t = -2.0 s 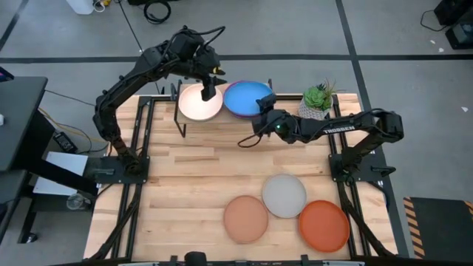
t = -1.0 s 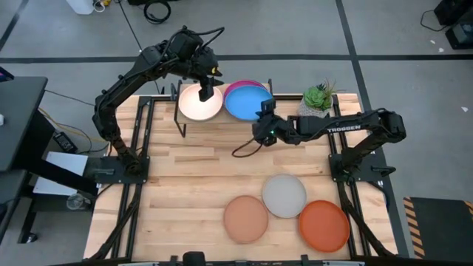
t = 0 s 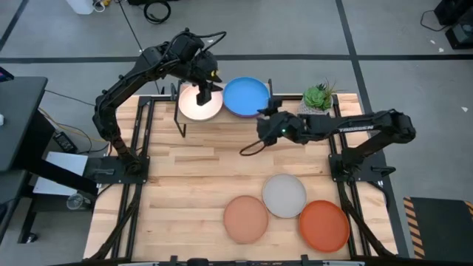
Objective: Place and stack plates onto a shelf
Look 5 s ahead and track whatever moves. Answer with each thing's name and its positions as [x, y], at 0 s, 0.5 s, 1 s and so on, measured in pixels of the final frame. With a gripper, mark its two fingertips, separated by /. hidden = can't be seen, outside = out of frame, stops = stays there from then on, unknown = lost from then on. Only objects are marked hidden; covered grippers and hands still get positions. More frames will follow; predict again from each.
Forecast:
salmon pink plate: [245, 219] [245, 219] [245, 219] [245, 219] [245, 219] [245, 219] [245, 219] [245, 219] [240, 212] [230, 194] [218, 155]
robot's left gripper: [221, 83]/[222, 90] [235, 105]/[235, 113] [234, 162]/[230, 169] [224, 182]/[220, 188] [223, 199]/[219, 205] [226, 201]/[221, 206] [225, 211]/[219, 214] [227, 215]/[221, 217] [222, 218]/[221, 218] [214, 211]/[213, 211] [211, 174]/[211, 174]
robot's right gripper: [257, 118]/[257, 111] [266, 137]/[267, 130] [268, 147]/[269, 140] [271, 155]/[272, 148] [270, 156]/[272, 148] [270, 153]/[272, 146] stops

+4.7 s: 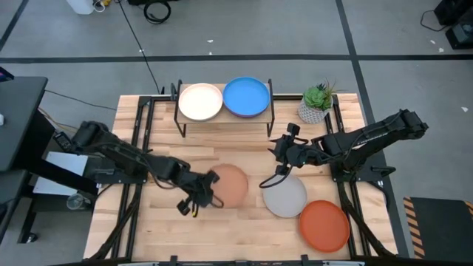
salmon pink plate: [226, 185] [212, 135] [201, 102] stops
robot's left gripper: [211, 202]/[211, 202] [210, 148]/[210, 148] [202, 119]/[202, 119] [205, 119]/[205, 121] [205, 110]/[206, 118] [205, 109]/[205, 116] [208, 110]/[209, 117] [231, 161]/[227, 168] [230, 171]/[226, 178] [230, 171]/[227, 178] [228, 180]/[223, 186]
robot's right gripper: [268, 149]/[270, 142] [269, 152]/[271, 145] [269, 152]/[271, 145] [269, 152]/[271, 145] [269, 152]/[271, 145] [269, 154]/[271, 147] [269, 155]/[271, 148] [279, 168]/[280, 162] [289, 178]/[290, 172] [289, 177]/[289, 172] [287, 171]/[287, 171]

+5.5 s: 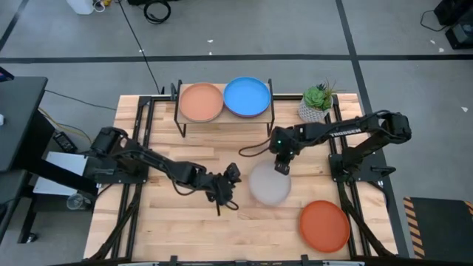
grey plate: [270, 183] [268, 182] [266, 182] [264, 182] [251, 161] [227, 120] [210, 100] [202, 99] stops
robot's left gripper: [240, 181]/[235, 186] [253, 182]/[246, 184] [256, 175]/[252, 176] [253, 176]/[251, 177] [239, 167]/[238, 168] [213, 121]/[213, 123] [197, 104]/[197, 106] [196, 107]/[196, 111] [202, 115]/[203, 124] [196, 105]/[198, 113] [194, 107]/[196, 115]
robot's right gripper: [276, 164]/[276, 164] [272, 164]/[273, 163] [270, 164]/[270, 164] [269, 166]/[269, 163] [279, 144]/[281, 139] [280, 147]/[281, 142] [277, 149]/[279, 145] [277, 149]/[279, 145] [277, 149]/[279, 144] [277, 149]/[278, 145] [279, 158]/[281, 153]

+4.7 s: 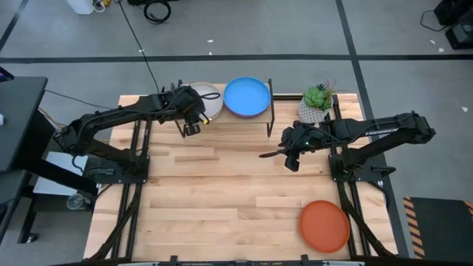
orange plate: [324, 225] [324, 225] [324, 225] [324, 225] [324, 225] [308, 224] [281, 184] [260, 133] [253, 113] [249, 102] [247, 95]
robot's left gripper: [197, 106]/[199, 114] [193, 109]/[196, 116] [212, 132]/[211, 140] [215, 152]/[212, 160] [214, 151]/[211, 159] [214, 151]/[211, 159] [210, 148]/[208, 156] stops
robot's right gripper: [277, 151]/[279, 146] [279, 158]/[280, 153] [290, 180]/[290, 175] [307, 205]/[307, 199] [312, 208]/[311, 200] [309, 204]/[309, 203] [292, 170]/[292, 169] [274, 115]/[274, 114] [261, 84]/[261, 84] [264, 81]/[264, 81] [266, 84]/[268, 82]

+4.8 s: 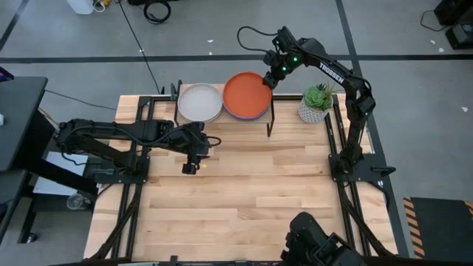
robot's left gripper: [211, 148]/[210, 156] [211, 148]/[210, 157] [210, 156]/[208, 164] [206, 162]/[204, 170] [198, 151]/[198, 159] [192, 147]/[193, 154] [190, 143]/[191, 150] [189, 142]/[191, 149] [187, 139]/[189, 145] [185, 142]/[186, 147] [184, 141]/[185, 145]
robot's right gripper: [262, 85]/[264, 83] [271, 84]/[273, 82] [273, 92]/[274, 89] [275, 116]/[276, 113] [275, 131]/[276, 127] [277, 142]/[278, 139] [280, 141]/[281, 138] [281, 138]/[282, 135] [288, 138]/[287, 135] [295, 127]/[296, 124] [293, 130]/[295, 128]

